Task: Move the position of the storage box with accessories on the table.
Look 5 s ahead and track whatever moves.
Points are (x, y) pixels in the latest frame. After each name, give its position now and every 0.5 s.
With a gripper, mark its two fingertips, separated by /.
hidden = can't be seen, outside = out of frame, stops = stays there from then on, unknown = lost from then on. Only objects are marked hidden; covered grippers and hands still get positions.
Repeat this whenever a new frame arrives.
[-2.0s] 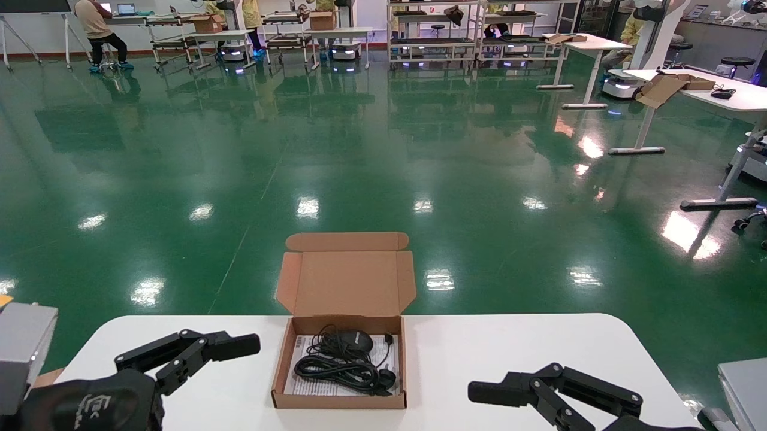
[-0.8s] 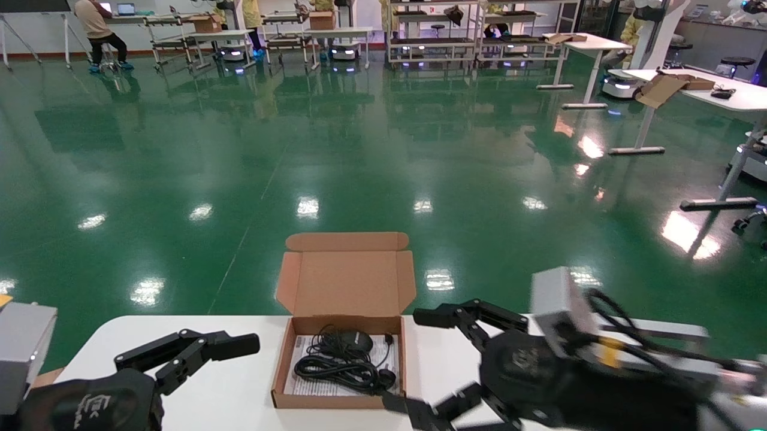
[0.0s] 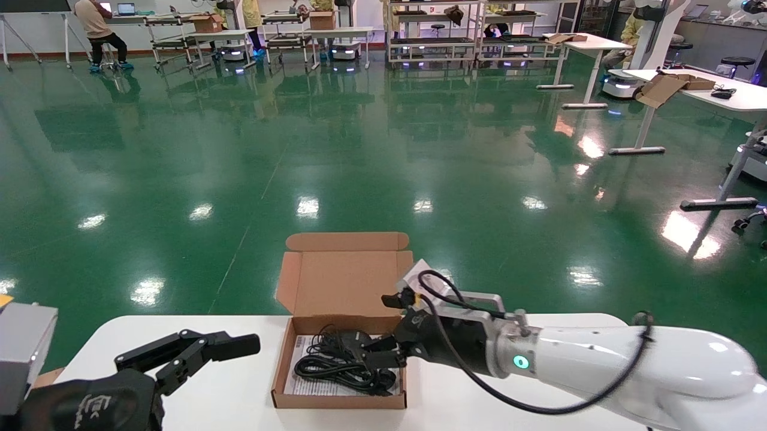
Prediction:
open cardboard box with accessories: (343, 324) (343, 324) (343, 324) (343, 324) (343, 324) (343, 324) (348, 327) (332, 340) (356, 306) (466, 224) (562, 216)
robot's right gripper: (353, 346)/(383, 310) (373, 339)/(405, 313) (387, 356)/(422, 335) (390, 371)/(425, 352) (389, 374)/(424, 358) (394, 373)/(421, 363) (404, 377)/(415, 373) (414, 365)/(417, 364) (449, 320)/(451, 319) (546, 250)/(548, 249) (658, 240)/(661, 239)

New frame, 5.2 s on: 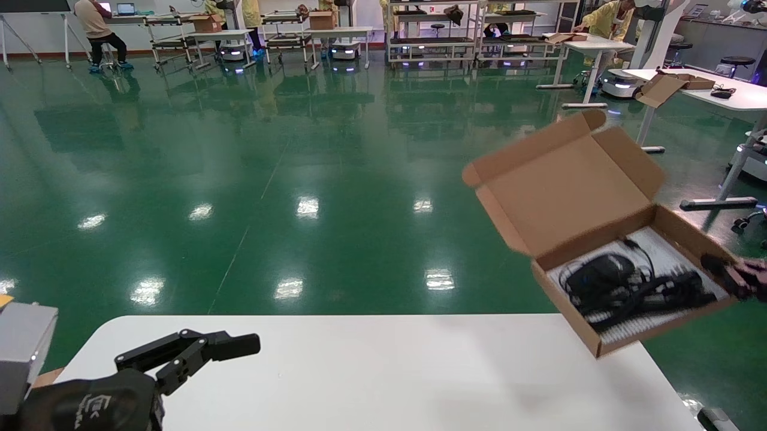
open cardboard box with accessories: (597, 232) (596, 278) (593, 316) (585, 319) (587, 322) (586, 323) (580, 319) (574, 315) (576, 320) stops
robot's right gripper: (686, 265)/(689, 265) (698, 334)/(701, 334) (679, 358)/(681, 358) (668, 366)/(671, 366) (675, 371)/(677, 371) (670, 368)/(672, 368) (669, 362)/(672, 362) (663, 359)/(665, 359) (662, 359)/(669, 358) (664, 347)/(686, 344) (658, 280)/(701, 276)

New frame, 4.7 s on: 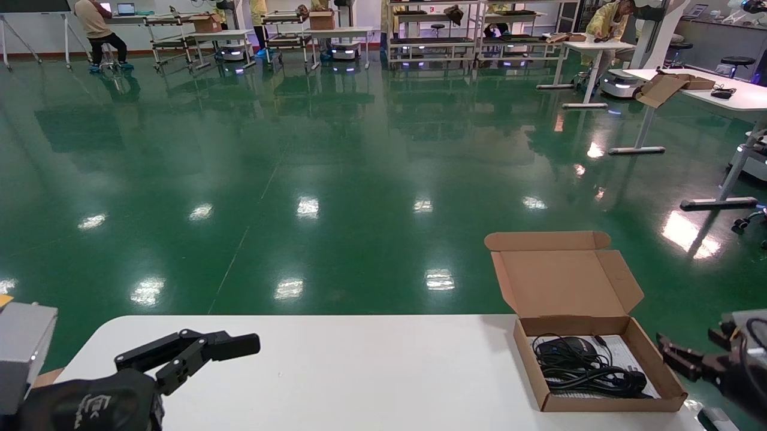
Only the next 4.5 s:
robot's right gripper: (664, 329)/(696, 325) (645, 246)/(690, 241) (623, 229)/(667, 221) (574, 232)/(611, 218) (530, 259)/(558, 231) (496, 346)/(513, 286) outside/(484, 410) outside outside outside/(482, 429)

